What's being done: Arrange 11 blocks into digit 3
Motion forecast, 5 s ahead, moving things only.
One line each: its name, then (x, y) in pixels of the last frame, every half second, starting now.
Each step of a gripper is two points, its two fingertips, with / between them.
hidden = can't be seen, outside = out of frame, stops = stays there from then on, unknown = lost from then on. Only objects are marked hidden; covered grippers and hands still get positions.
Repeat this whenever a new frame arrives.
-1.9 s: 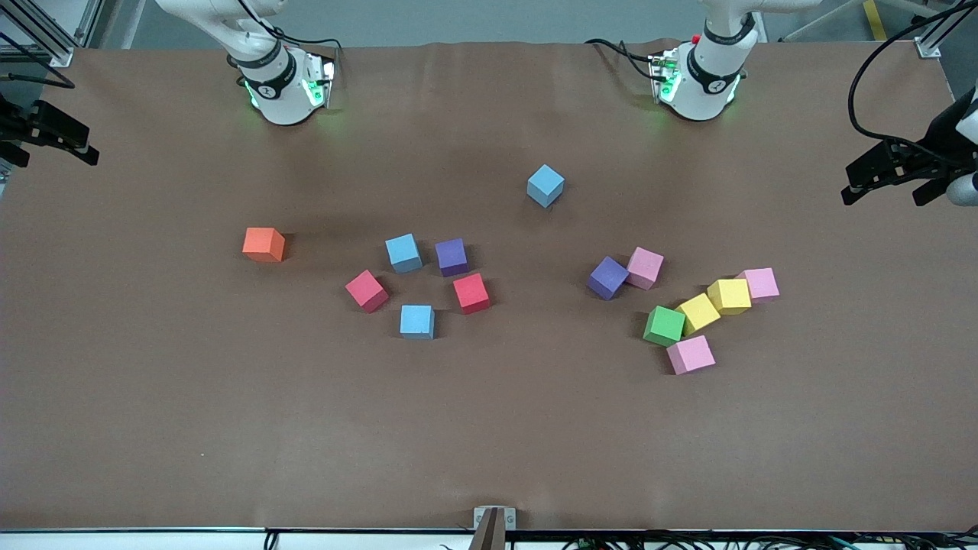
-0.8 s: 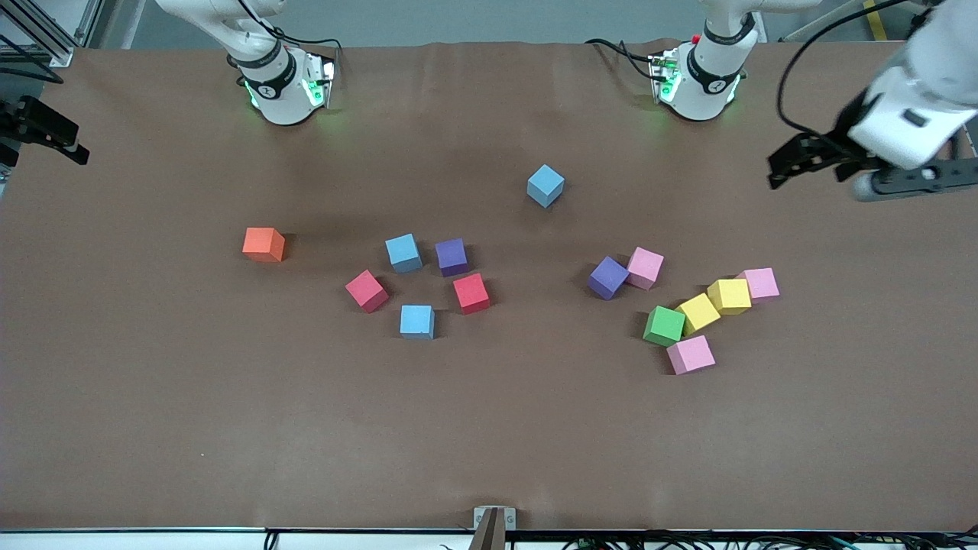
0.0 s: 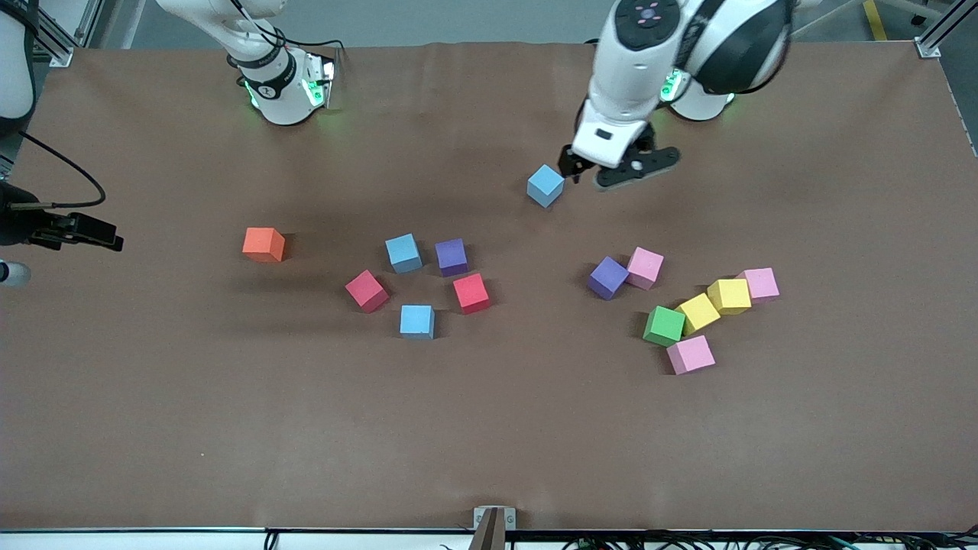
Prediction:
light blue cube: (546, 185) (546, 185) (546, 185) (546, 185) (546, 185) (546, 185) (546, 185) (546, 185) (545, 186) (531, 191) (512, 194)
robot's left gripper: (578, 180)/(625, 165) (540, 182)/(577, 164) (533, 184)/(564, 164) (531, 177)/(561, 156) (532, 181)/(559, 160) (529, 184)/(556, 162) (527, 191)/(554, 168) (528, 190)/(555, 167) (537, 197)/(562, 174) (523, 199)/(540, 186) (504, 201)/(523, 194)
robot's right gripper: (61, 243)/(118, 244) (54, 241)/(111, 244) (59, 224)/(109, 240) (58, 231)/(115, 248) (97, 238)/(145, 262) (205, 266)/(239, 303) (311, 265)/(327, 307) (380, 253)/(387, 294) (431, 238)/(437, 275) (439, 233)/(446, 269) (446, 244)/(451, 270)

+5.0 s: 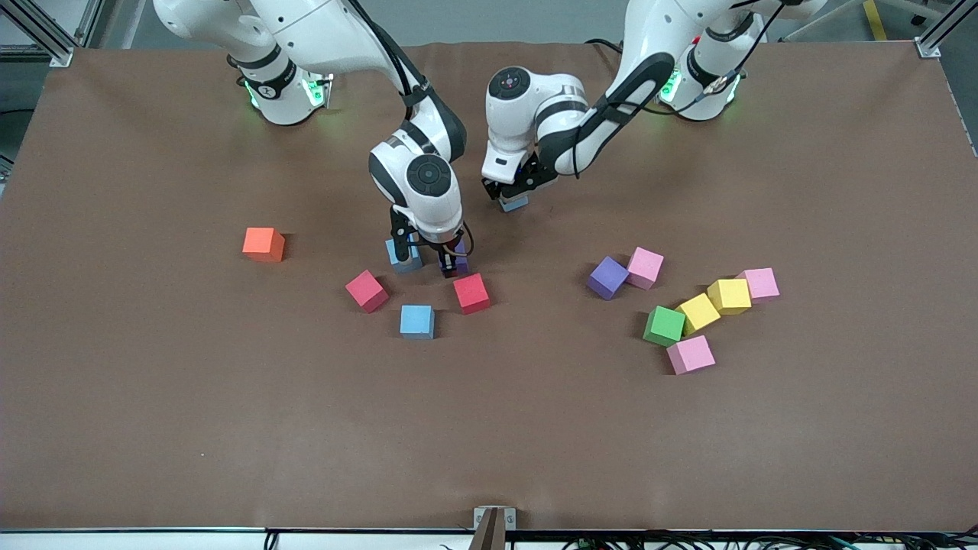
light blue cube: (512, 194) (512, 195) (505, 198) (496, 199) stops
purple cube: (451, 257) (434, 260) (417, 252) (406, 230) (415, 215) (432, 206) (446, 202) (455, 202) (459, 202) stops
robot's left gripper: (504, 200)/(523, 192) (501, 201)/(522, 199) (495, 203)/(516, 202) (484, 204)/(504, 202) (477, 206)/(514, 202) (494, 217)/(535, 213) (549, 264)/(589, 246) (582, 288)/(613, 259) (594, 287)/(622, 256) (601, 288)/(628, 259) (594, 287)/(619, 257)
robot's right gripper: (445, 242)/(450, 271) (434, 252)/(438, 275) (401, 247)/(406, 271) (394, 218)/(399, 243) (399, 208)/(404, 232) (419, 199)/(424, 222) (444, 192)/(448, 213) (449, 194)/(452, 215) (456, 194)/(459, 215) stops

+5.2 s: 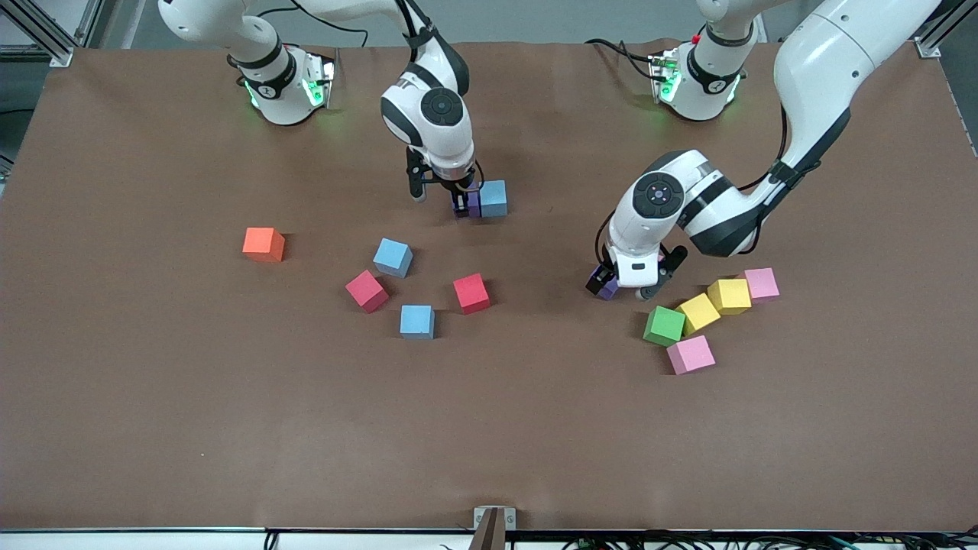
purple cube: (607, 277) (607, 277) (608, 278) (608, 277) (601, 268) (586, 246) (568, 223) (545, 209) (527, 205) (519, 203) (517, 204)
robot's left gripper: (597, 286)/(622, 256) (597, 291)/(621, 262) (597, 290)/(622, 261) (602, 287)/(617, 269) (599, 282)/(611, 263) (583, 257)/(587, 235) (567, 232)/(568, 210) (544, 218)/(546, 197) (527, 214)/(529, 193) (519, 212)/(521, 191) (518, 213)/(519, 192)
robot's right gripper: (460, 192)/(463, 212) (460, 193)/(464, 213) (461, 193)/(464, 214) (458, 189)/(463, 222) (459, 188)/(464, 221) (448, 179)/(456, 214) (399, 210)/(426, 237) (372, 237)/(408, 251) (371, 249)/(407, 261) (370, 256)/(401, 266) (389, 256)/(409, 260)

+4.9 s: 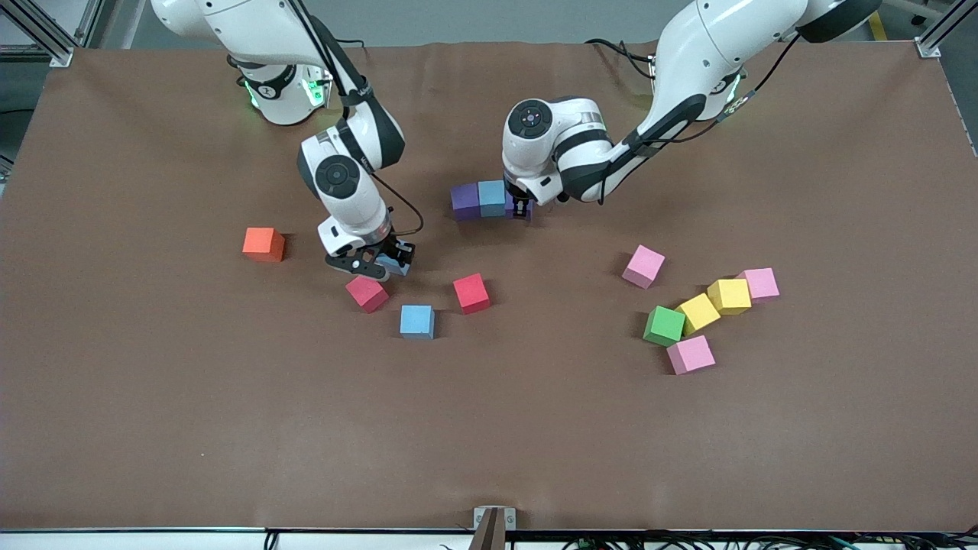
light blue cube: (393, 257) (423, 249) (442, 240) (450, 233) (454, 230) stops
robot's left gripper: (519, 212)/(520, 191) (515, 215)/(516, 193) (515, 222)/(516, 187) (520, 224)/(521, 188) (545, 243)/(545, 206) (599, 275)/(607, 237) (635, 284)/(651, 248) (643, 284)/(661, 250) (639, 280)/(657, 248) (638, 281)/(655, 250) (636, 280)/(650, 252)
robot's right gripper: (381, 258)/(402, 263) (411, 253)/(433, 254) (429, 245)/(450, 244) (439, 236)/(460, 236) (445, 235)/(466, 235) stops

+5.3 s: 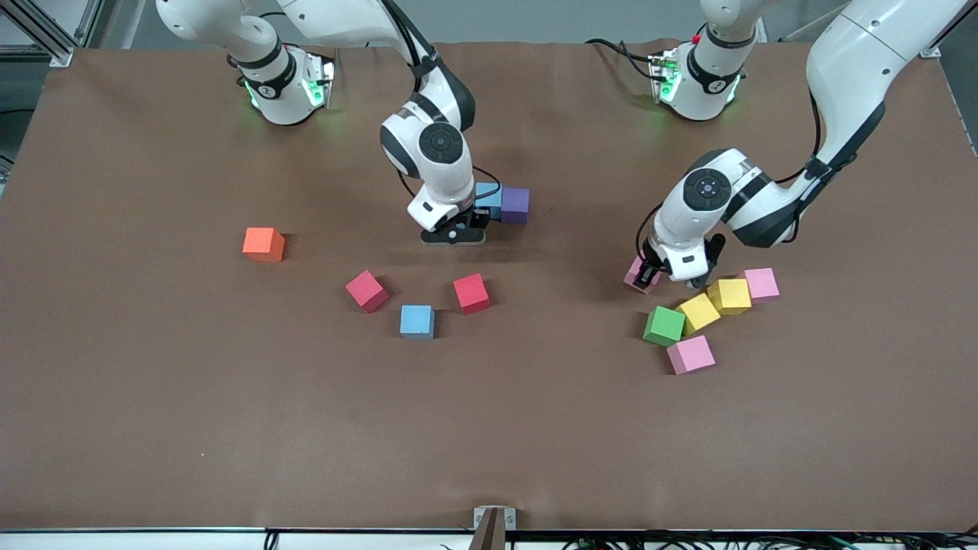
red cube: (367, 290) (367, 290) (367, 290) (367, 290) (367, 290) (367, 290) (367, 290) (367, 290) (367, 290) (368, 290) (402, 283)
robot's left gripper: (640, 282)/(650, 262) (654, 290)/(663, 270) (650, 299)/(659, 278) (643, 300)/(651, 279) stops
robot's right gripper: (450, 232)/(471, 232) (449, 231)/(471, 231) (450, 231)/(471, 231) (438, 227)/(476, 227) (438, 232)/(477, 233) (364, 252)/(404, 265) (334, 272)/(363, 299) (340, 282)/(366, 309) (348, 279)/(373, 307) (355, 281)/(373, 302) (393, 276)/(409, 287)

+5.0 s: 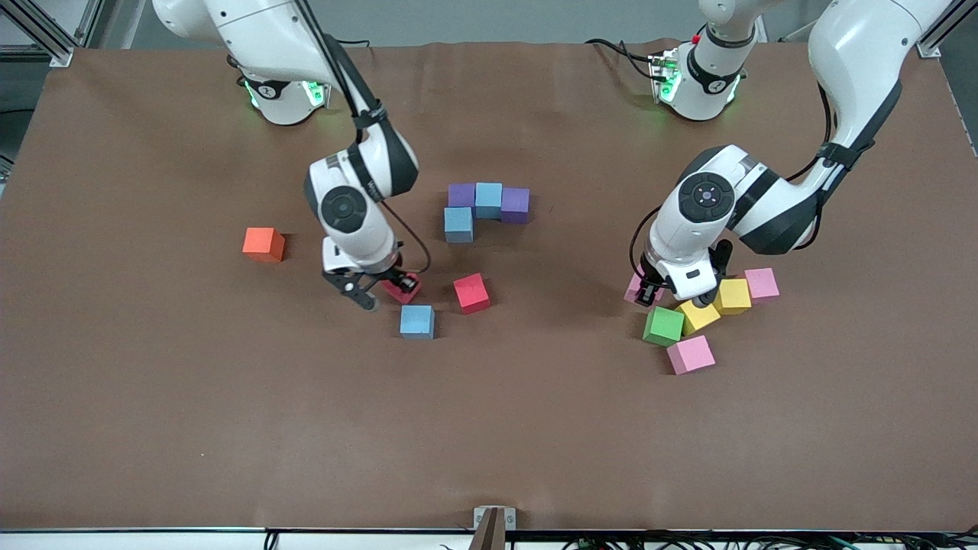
red cube: (399, 284) (434, 276) (448, 268) (454, 261) (454, 258) (456, 254) stops
robot's right gripper: (388, 277)/(404, 289) (427, 272)/(447, 274) (438, 270)/(459, 268) (442, 262)/(462, 262) (442, 260)/(463, 261) (444, 253)/(465, 254) (446, 250)/(467, 251) (447, 249)/(467, 250) (447, 249)/(467, 250) (447, 249)/(467, 250) (437, 245)/(476, 248)

